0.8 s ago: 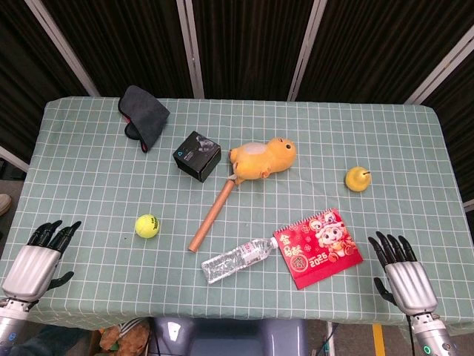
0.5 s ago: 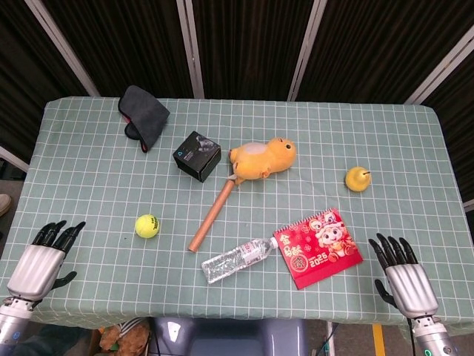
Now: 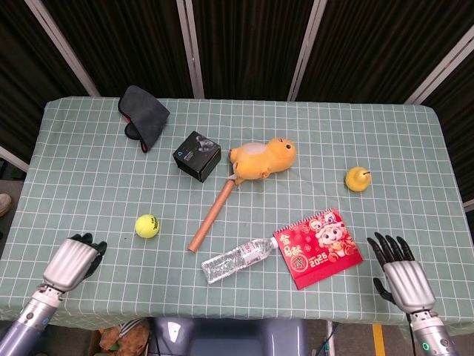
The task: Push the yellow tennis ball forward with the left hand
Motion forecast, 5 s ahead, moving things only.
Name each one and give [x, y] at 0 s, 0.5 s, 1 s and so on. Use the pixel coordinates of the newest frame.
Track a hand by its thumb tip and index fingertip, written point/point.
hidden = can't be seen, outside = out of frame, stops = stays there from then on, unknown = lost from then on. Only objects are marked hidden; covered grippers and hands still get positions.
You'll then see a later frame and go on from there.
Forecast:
yellow tennis ball: [147, 226] [147, 226] [148, 223] [151, 219] [154, 212] [157, 204] [162, 197] [167, 189] [173, 179] [177, 174] [186, 169]
left robot hand: [101, 256]/[104, 244] [126, 259]/[130, 249] [138, 244]/[137, 241] [149, 232]/[144, 233] [152, 223]/[147, 225] [154, 215]/[150, 217] [160, 207]/[155, 209] [166, 199]/[162, 201] [173, 191]/[168, 193] [176, 182]/[172, 185] [183, 181]/[181, 180]
right robot hand: [375, 279]/[368, 238] [377, 271]/[372, 231] [382, 267]/[378, 227] [385, 264]/[383, 223] [388, 261]/[385, 221] [389, 259]/[387, 219] [391, 258]/[389, 217] [392, 257]/[391, 217] [391, 258]/[390, 217] [393, 257]/[393, 216] [395, 255]/[394, 215]

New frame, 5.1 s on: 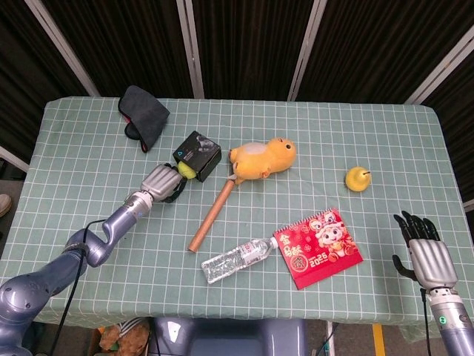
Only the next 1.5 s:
left robot hand: [184, 180]/[183, 179] [181, 189]/[190, 178] [180, 202]/[194, 186] [137, 239]/[152, 201]

